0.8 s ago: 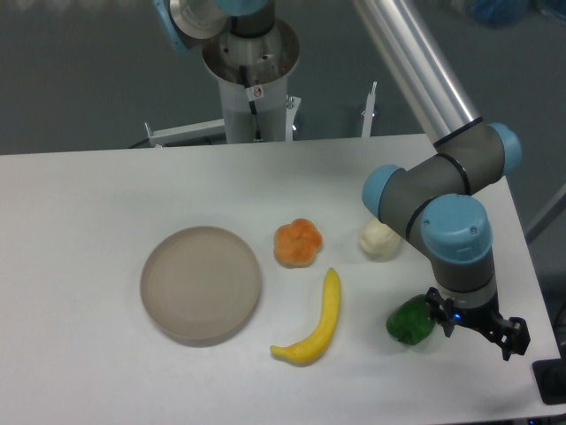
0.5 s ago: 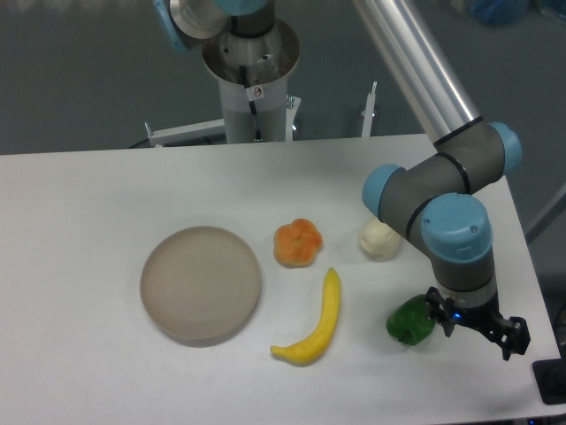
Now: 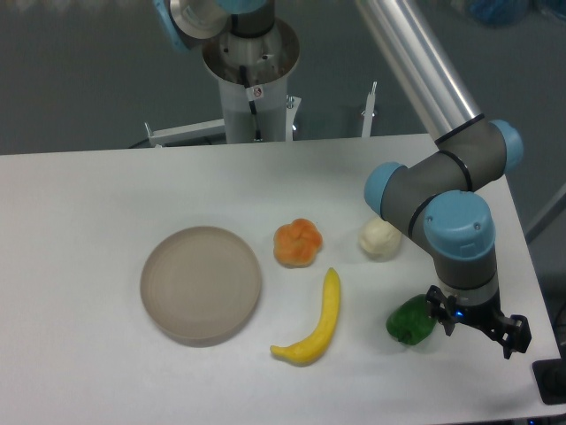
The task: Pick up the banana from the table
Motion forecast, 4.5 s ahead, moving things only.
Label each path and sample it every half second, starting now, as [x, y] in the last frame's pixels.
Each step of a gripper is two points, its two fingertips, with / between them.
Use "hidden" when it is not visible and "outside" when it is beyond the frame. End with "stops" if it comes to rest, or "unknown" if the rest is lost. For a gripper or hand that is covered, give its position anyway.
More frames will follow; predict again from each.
yellow banana: [317, 328] [317, 328] [317, 328] [317, 328] [317, 328] [322, 326] [346, 320] [370, 314] [395, 293] [400, 287]
gripper: [508, 352]/[453, 331] [509, 352]/[454, 331] [445, 318]/[391, 302] [379, 315]/[331, 300] [356, 327]/[311, 312] [337, 326]/[313, 317] [346, 320]/[339, 318] [391, 307]/[383, 304] [420, 285]/[411, 282] [423, 282]/[414, 280]

